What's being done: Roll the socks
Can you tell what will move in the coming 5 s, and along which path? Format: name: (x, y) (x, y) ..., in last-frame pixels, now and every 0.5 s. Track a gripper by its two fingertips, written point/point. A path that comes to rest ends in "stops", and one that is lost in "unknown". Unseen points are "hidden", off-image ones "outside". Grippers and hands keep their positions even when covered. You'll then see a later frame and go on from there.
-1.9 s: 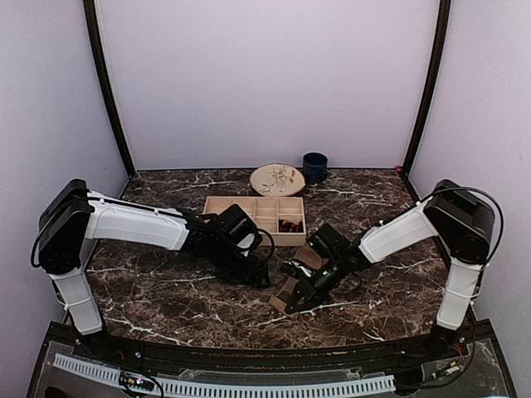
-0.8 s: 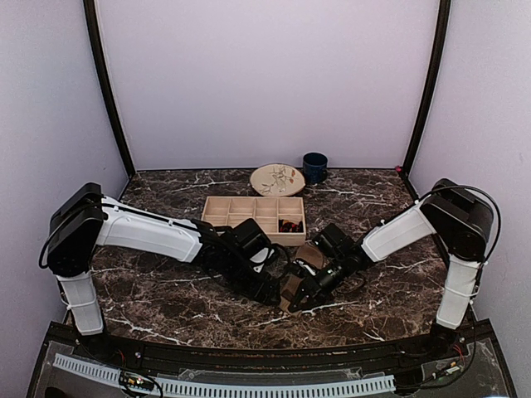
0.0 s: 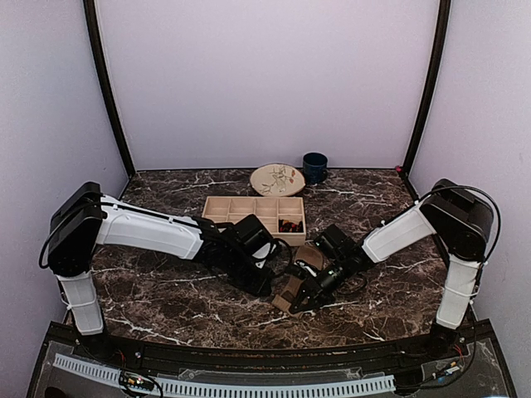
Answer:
robot's left gripper: (269, 294)/(270, 294) (280, 292)/(281, 292) (281, 302)/(281, 302) (282, 308)/(282, 308) (284, 308)/(284, 308) (284, 308)/(284, 308) (286, 308)/(286, 308) (286, 308)/(287, 308) (289, 311)/(289, 311) (285, 313)/(285, 313) (281, 312)/(281, 312)
robot's right gripper: (292, 311)/(292, 312) (292, 311)/(292, 312) (292, 312)/(292, 312) (292, 312)/(292, 313) (291, 310)/(296, 312) (295, 308)/(302, 311) (301, 309)/(308, 311) (314, 292)/(322, 292) (315, 306)/(326, 295) (303, 319)/(314, 302) (292, 326)/(302, 306)

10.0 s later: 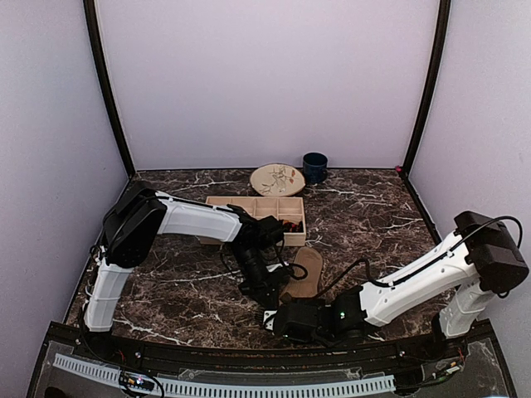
robot's left gripper: (277, 313)/(277, 313) (277, 313)/(277, 313) (278, 310)/(278, 310) (277, 297)/(280, 296) (276, 295)/(278, 294) (268, 294)/(271, 294) (258, 294)/(259, 293) (267, 277)/(268, 276) (278, 284)/(279, 284) (271, 293)/(281, 295) (279, 296)/(288, 298)
robot's right gripper: (290, 324)/(293, 304) (288, 318)/(289, 310) (291, 313)/(292, 309) (296, 310)/(298, 306) (297, 306)/(299, 304) (293, 310)/(295, 309) (292, 307)/(293, 306) (294, 303)/(296, 303) (299, 304)/(300, 305) stops

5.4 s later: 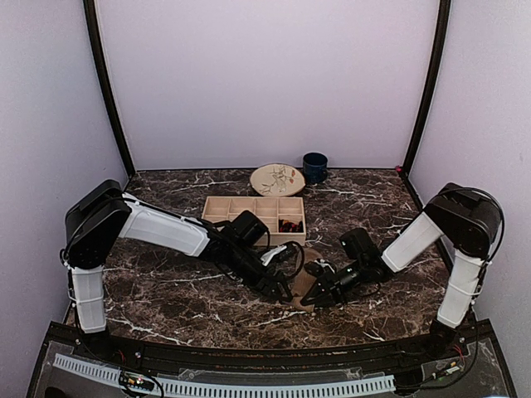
robot's left gripper: (282, 297)/(291, 300) (283, 288)/(292, 291) (291, 272)/(293, 273) (292, 300)/(292, 301) (297, 299)/(297, 299) (296, 303)/(296, 303) (299, 300)/(300, 300) (300, 296)/(300, 296) (301, 297)/(301, 297) stops
robot's right gripper: (303, 304)/(303, 305) (304, 303)/(305, 304) (304, 301)/(305, 301) (305, 300)/(305, 301) (305, 300)/(305, 301) (304, 299)/(305, 300) (306, 299)/(307, 300) (307, 300)/(308, 301) (307, 297)/(311, 300) (312, 291)/(319, 295) (325, 280)/(335, 279)

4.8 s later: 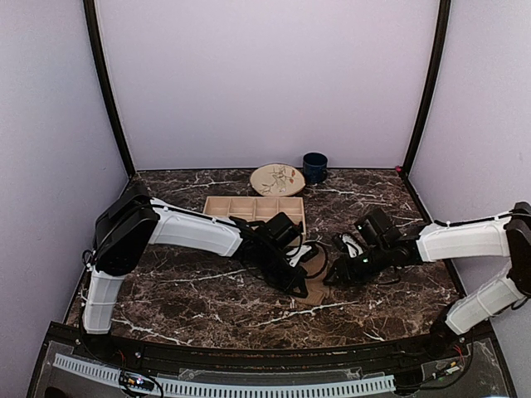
brown sock: (312, 276) (312, 276) (312, 276) (311, 276) (311, 276) (310, 275) (308, 273) (305, 273) (302, 272) stops
robot's left gripper: (304, 296)/(305, 297) (304, 297)/(305, 297) (304, 297)/(304, 297) (303, 299)/(303, 299) (302, 300)/(303, 300) (299, 297)/(300, 297) (293, 293)/(300, 291) (288, 289)/(299, 285) (282, 288)/(295, 282) (273, 286)/(288, 282) (265, 285)/(281, 282)
robot's right gripper: (324, 283)/(333, 283) (319, 292)/(331, 285) (312, 305)/(326, 289) (310, 310)/(323, 292) (308, 308)/(319, 292) (307, 302)/(310, 298) (302, 299)/(303, 298) (297, 299)/(298, 298) (293, 299)/(294, 299) stops

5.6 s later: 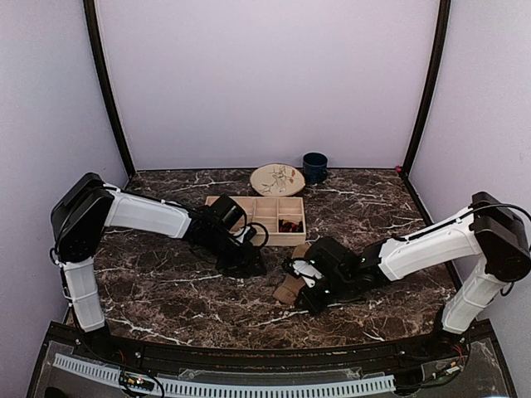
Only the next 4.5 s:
robot's left gripper: (249, 276)/(265, 273) (252, 278)/(267, 276) (266, 280)/(279, 282) (277, 280)/(288, 284) (280, 290)/(288, 297) (281, 294)/(290, 302) (287, 292)/(294, 300) (287, 294)/(293, 300) stops
robot's right gripper: (297, 304)/(298, 304) (298, 305)/(299, 305) (299, 299)/(299, 300) (303, 306)/(303, 307) (304, 305)/(304, 306) (305, 305)/(305, 305) (305, 305)/(305, 305) (305, 304)/(306, 306) (305, 300)/(310, 303) (311, 298)/(318, 302)

